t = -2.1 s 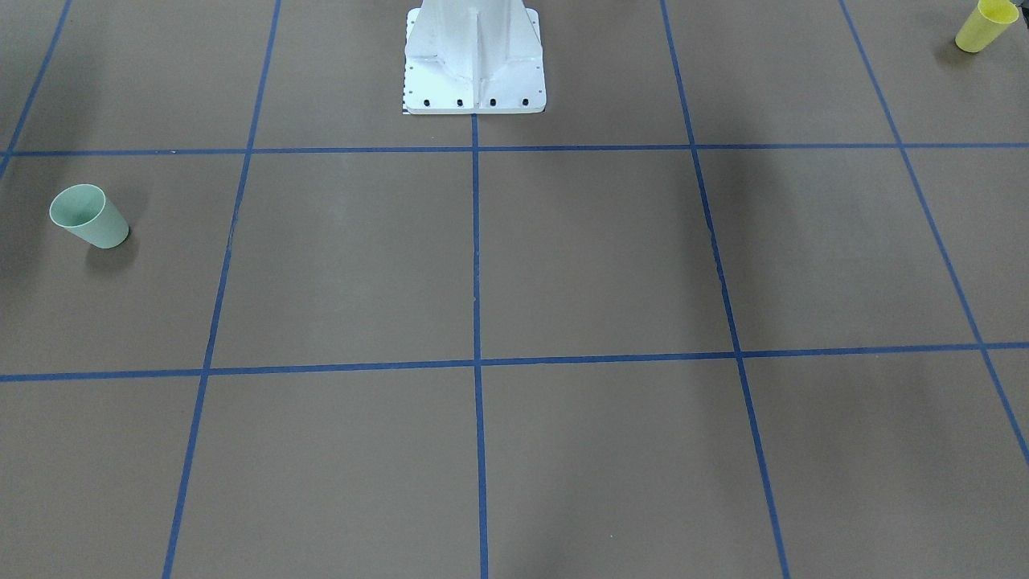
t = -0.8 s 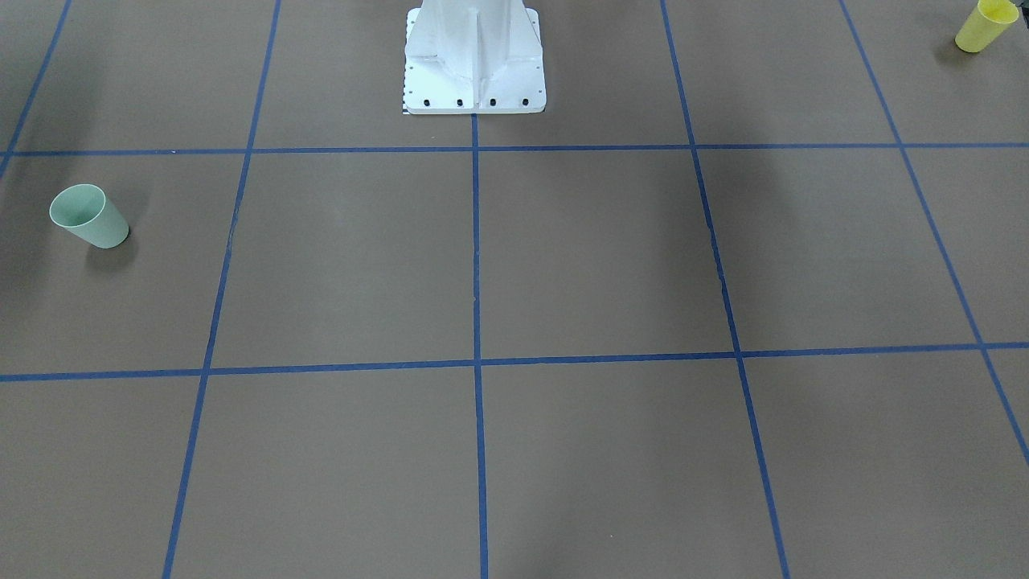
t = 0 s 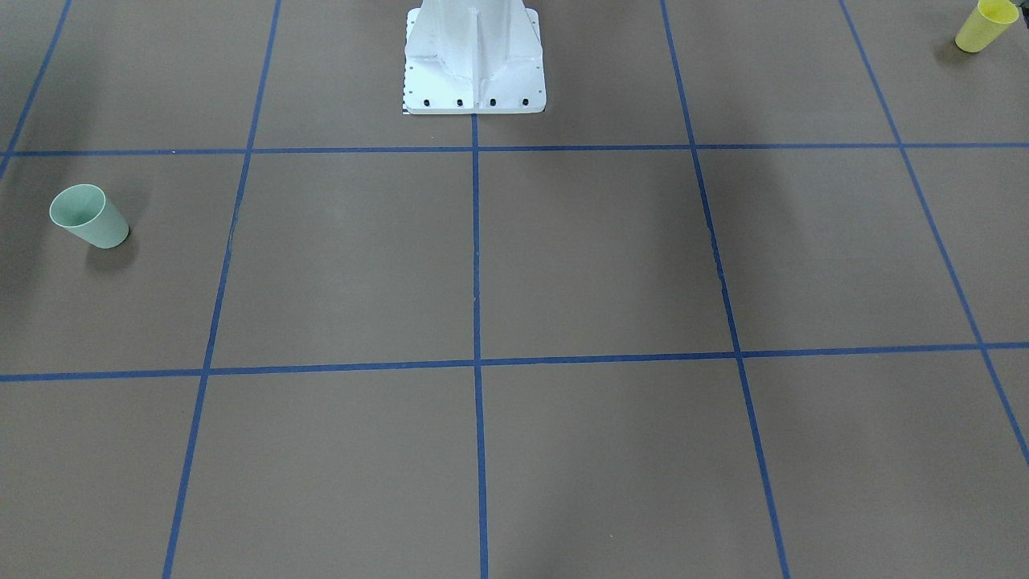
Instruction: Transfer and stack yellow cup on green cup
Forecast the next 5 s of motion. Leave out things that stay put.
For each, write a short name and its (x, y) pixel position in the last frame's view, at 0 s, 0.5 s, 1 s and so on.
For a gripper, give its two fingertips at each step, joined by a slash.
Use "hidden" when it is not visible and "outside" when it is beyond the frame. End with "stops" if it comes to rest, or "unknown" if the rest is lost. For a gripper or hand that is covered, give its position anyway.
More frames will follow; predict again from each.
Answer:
robot's left gripper: outside outside outside outside outside outside outside outside outside outside (1009, 28)/outside

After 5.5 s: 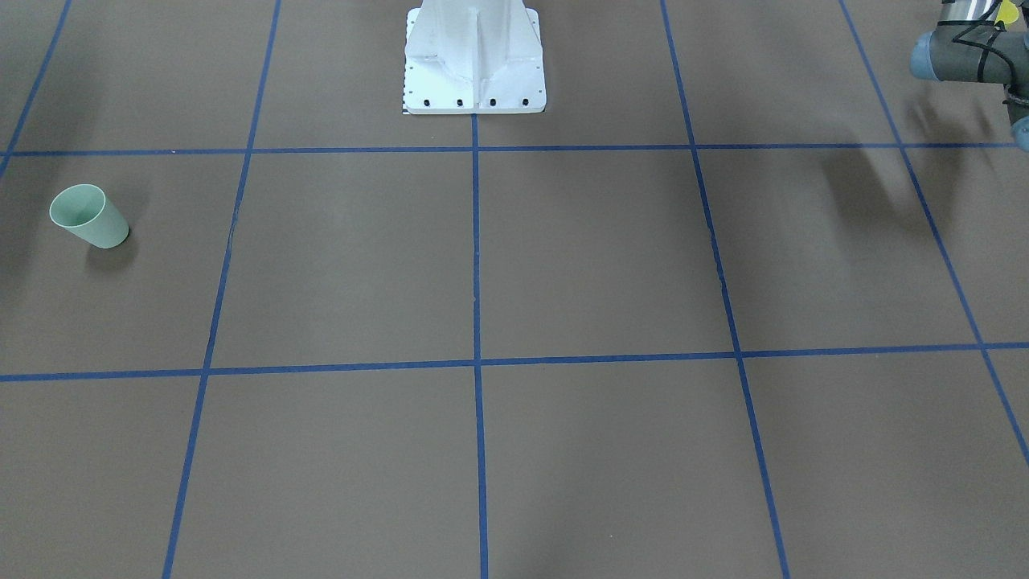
robot's left gripper: (1005, 33)/outside (978, 38)/(1019, 55) (969, 39)/(1008, 54) (973, 37)/(1012, 52) (966, 37)/(1005, 50) (972, 31)/(1010, 42) (977, 27)/(1016, 37) (978, 25)/(1015, 35) (981, 23)/(1009, 31) (983, 21)/(1010, 29) (996, 8)/(1024, 17)

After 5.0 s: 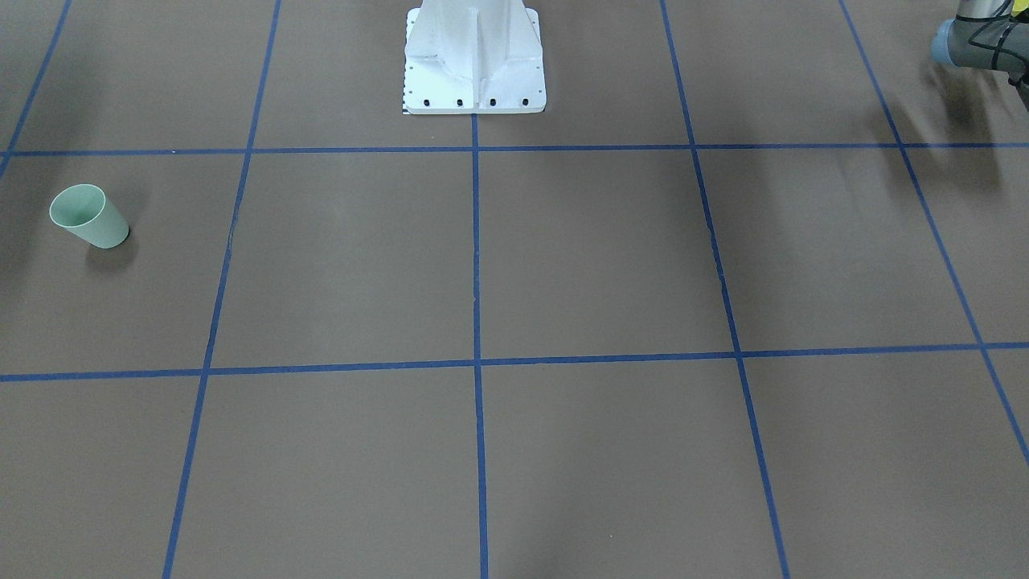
yellow cup: (997, 19) hidden hidden hidden hidden hidden hidden hidden (999, 334) (774, 252) (550, 170)
robot's left gripper: (995, 9)/(1022, 18) (1011, 1)/outside outside outside outside outside outside outside outside/(1023, 323) (716, 280)/(653, 246) (503, 180)/(464, 136)

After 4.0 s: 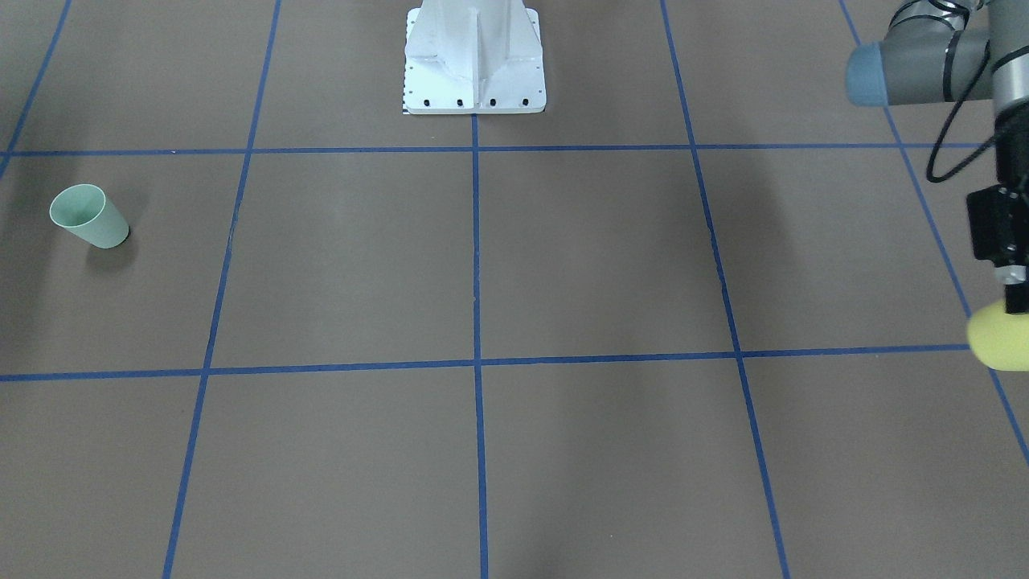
yellow cup: (1005, 336) (780, 254) (556, 172) (446, 130) (442, 125) (462, 156) (485, 191) stops
robot's left gripper: outside (725, 282)/(662, 249) (505, 182)/(466, 138) (456, 135)/(434, 94) (452, 127)/(436, 93) (486, 182)/(462, 141) (509, 216)/(483, 173) (510, 225)/(487, 182) (504, 218)/(481, 176) stops
robot's right gripper: outside outside outside outside (160, 228)/(87, 264) (294, 188)/(219, 223) (398, 174)/(321, 206) (456, 188)/(377, 215) (470, 201)/(397, 228) (477, 195)/(408, 220) (470, 196)/(410, 217)

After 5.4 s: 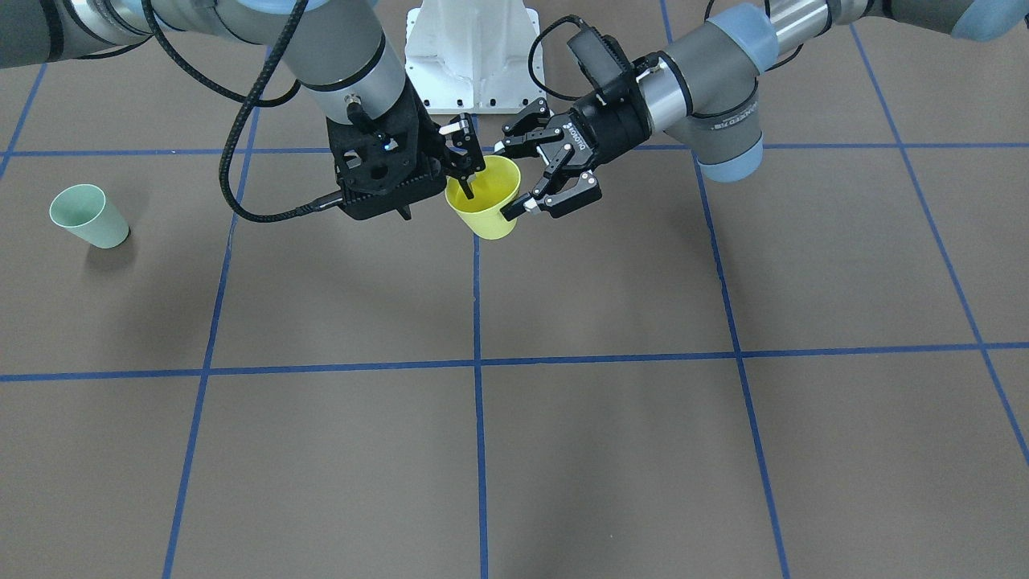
yellow cup: (484, 196) (477, 206) (471, 213) (465, 214) (390, 238) (313, 263) (244, 276) (181, 278) (122, 267) (74, 224) (31, 185)
robot's left gripper: (504, 217)/(484, 178) (504, 218)/(484, 179) (501, 215)/(484, 182) (516, 223)/(488, 170) (524, 232)/(493, 178) (594, 311)/(549, 261) (763, 365)/(700, 334) (992, 346)/(917, 337) outside outside outside
robot's right gripper: (467, 197)/(411, 216) (469, 199)/(420, 215) (451, 213)/(443, 216) (437, 222)/(434, 222) (396, 229)/(393, 230) (297, 262)/(293, 262) (188, 286)/(185, 286) (126, 285)/(122, 285) (86, 272)/(82, 272) (25, 211)/(21, 211) outside

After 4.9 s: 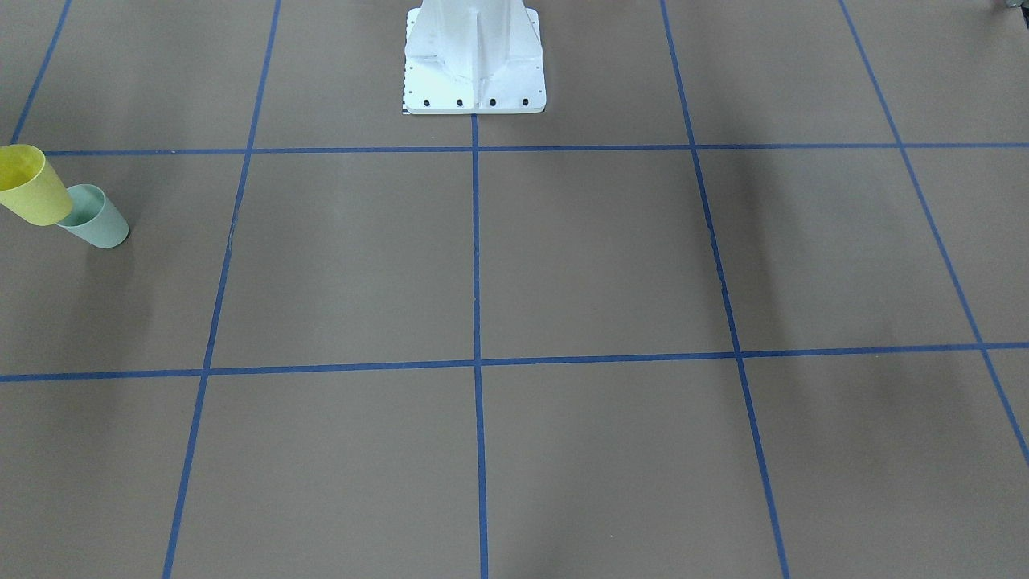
yellow cup: (31, 185) (35, 185) (41, 188) (50, 187) (61, 186) (69, 195) (77, 204) stops
robot's right gripper: outside (2, 187)/outside (8, 189)/(5, 190) (25, 188)/(22, 189) (33, 189)/(31, 189) (34, 189)/(32, 190) (34, 190)/(29, 191) (52, 180)/outside (15, 190)/outside outside outside

